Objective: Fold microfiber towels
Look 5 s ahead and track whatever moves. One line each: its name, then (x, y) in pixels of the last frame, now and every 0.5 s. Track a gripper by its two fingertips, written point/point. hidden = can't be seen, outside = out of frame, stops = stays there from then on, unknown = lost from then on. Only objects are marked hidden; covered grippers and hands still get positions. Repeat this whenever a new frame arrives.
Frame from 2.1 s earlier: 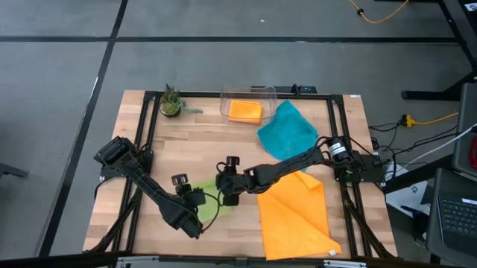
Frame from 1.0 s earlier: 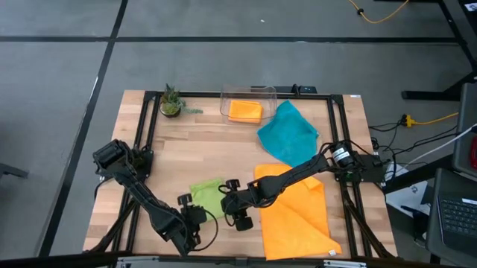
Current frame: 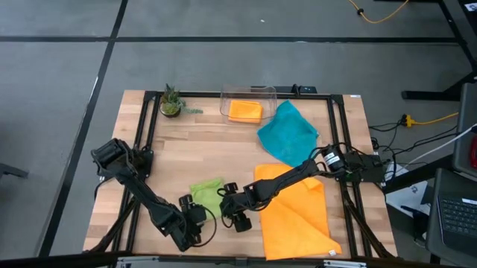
light green towel: (210, 199) (210, 200) (210, 201) (210, 205) (211, 211) (211, 215) (213, 221) (214, 223) stops
robot's left gripper: (200, 214)/(203, 225) (199, 214)/(201, 223) (199, 218)/(199, 220) (204, 235)/(204, 235) (206, 241)/(206, 241) (203, 233)/(203, 233) (206, 242)/(206, 243) (207, 246)/(207, 246) (207, 241)/(207, 242) (208, 246)/(208, 246) (206, 240)/(206, 240)
robot's right gripper: (229, 219)/(225, 207) (228, 220)/(224, 207) (227, 215)/(227, 211) (233, 224)/(233, 224) (234, 228)/(234, 227) (230, 220)/(230, 219) (237, 234)/(237, 233) (240, 238)/(240, 237) (238, 231)/(238, 230) (240, 234)/(240, 233) (234, 225)/(234, 225)

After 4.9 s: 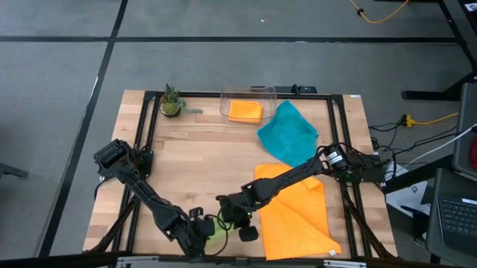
robot's left gripper: (207, 241)/(207, 241) (205, 240)/(205, 240) (200, 238)/(200, 240) (195, 241)/(196, 247) (204, 250)/(204, 256) (218, 234)/(217, 240) (218, 232)/(217, 238) (217, 232)/(217, 238) (218, 231)/(218, 237) (217, 225)/(216, 231) (211, 218)/(211, 223)
robot's right gripper: (236, 229)/(236, 228) (227, 221)/(227, 220) (224, 219)/(224, 218) (225, 219)/(225, 218) (225, 219)/(225, 218) (225, 219)/(225, 218) (222, 218)/(222, 217) (217, 214)/(217, 210) (215, 212)/(213, 199) (230, 207)/(228, 196) (231, 221)/(230, 210)

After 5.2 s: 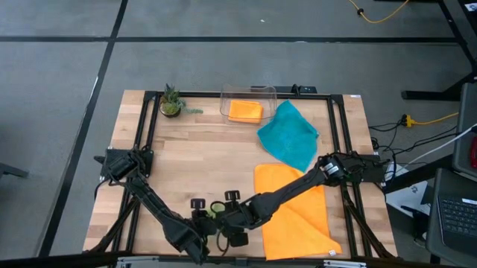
robot's left gripper: (209, 216)/(209, 222) (206, 216)/(206, 222) (207, 220)/(206, 226) (208, 223)/(208, 229) (201, 218)/(200, 224) (203, 219)/(203, 225) (221, 218)/(221, 224) (210, 217)/(209, 223) (203, 218)/(201, 225) stops
robot's right gripper: (226, 226)/(225, 215) (230, 218)/(228, 208) (236, 219)/(234, 209) (238, 223)/(236, 213) (236, 224)/(234, 214) (243, 221)/(238, 212) (248, 221)/(244, 211) (245, 218)/(242, 208) (232, 221)/(230, 211) (221, 238)/(215, 229) (216, 235)/(209, 222)

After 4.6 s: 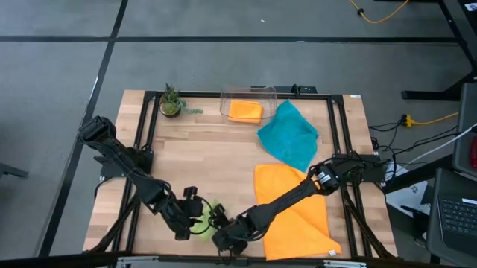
light green towel: (209, 219) (209, 219) (208, 219) (210, 211) (213, 203) (217, 189) (229, 141) (240, 101) (246, 96) (244, 100) (244, 105)
robot's left gripper: (203, 216)/(202, 222) (201, 216)/(200, 222) (201, 216)/(201, 222) (198, 220)/(197, 225) (194, 224)/(193, 230) (189, 229)/(188, 235) (190, 228)/(189, 234) (192, 226)/(191, 232) stops
robot's right gripper: (218, 235)/(212, 227) (217, 236)/(209, 223) (217, 230)/(209, 217) (215, 220)/(210, 211) (212, 207)/(212, 205) (222, 188)/(222, 187) (232, 139)/(232, 138) (243, 99)/(243, 98) (247, 93)/(248, 92) (245, 102)/(246, 101) (244, 107)/(245, 105)

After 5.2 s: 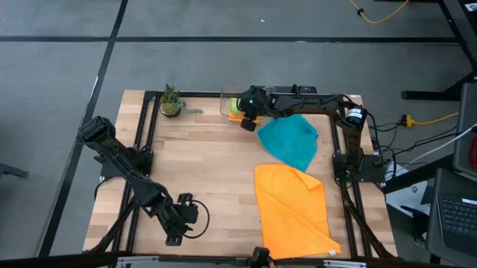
orange towel with white tag: (293, 214) (293, 214) (293, 214) (293, 214) (287, 214) (262, 214) (259, 214) (259, 214) (259, 213) (259, 213) (255, 210)
robot's left gripper: (194, 225)/(193, 230) (194, 225)/(193, 230) (195, 223)/(194, 229) (198, 221)/(196, 227) (199, 223)/(198, 229) (202, 220)/(201, 226) (214, 214)/(214, 220) (223, 197)/(224, 203) (233, 179)/(235, 184) (231, 179)/(232, 183) (208, 178)/(210, 182)
robot's right gripper: (243, 111)/(245, 106) (238, 114)/(242, 103) (254, 118)/(261, 108) (277, 175)/(278, 164) (286, 208)/(288, 197) (241, 212)/(242, 202) (232, 192)/(235, 182) (271, 188)/(274, 177) (304, 187)/(305, 175) (313, 186)/(315, 176) (278, 185)/(280, 174)

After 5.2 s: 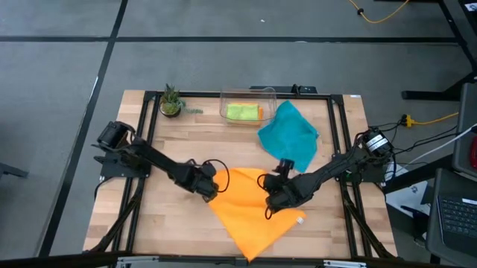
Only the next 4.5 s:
orange towel with white tag: (252, 208) (249, 207) (247, 205) (239, 197) (232, 190) (227, 185) (224, 182) stops
robot's left gripper: (203, 179)/(206, 183) (222, 182)/(223, 187) (226, 182)/(228, 187) (217, 170)/(219, 175) (209, 166)/(212, 170) (207, 157)/(209, 161) (216, 166)/(218, 171) (217, 176)/(219, 181) (217, 178)/(218, 183) (217, 183)/(219, 188)
robot's right gripper: (270, 182)/(273, 171) (263, 185)/(266, 174) (261, 187)/(265, 176) (260, 188)/(264, 177) (260, 188)/(263, 177) (260, 188)/(263, 177) (258, 189)/(262, 178) stops

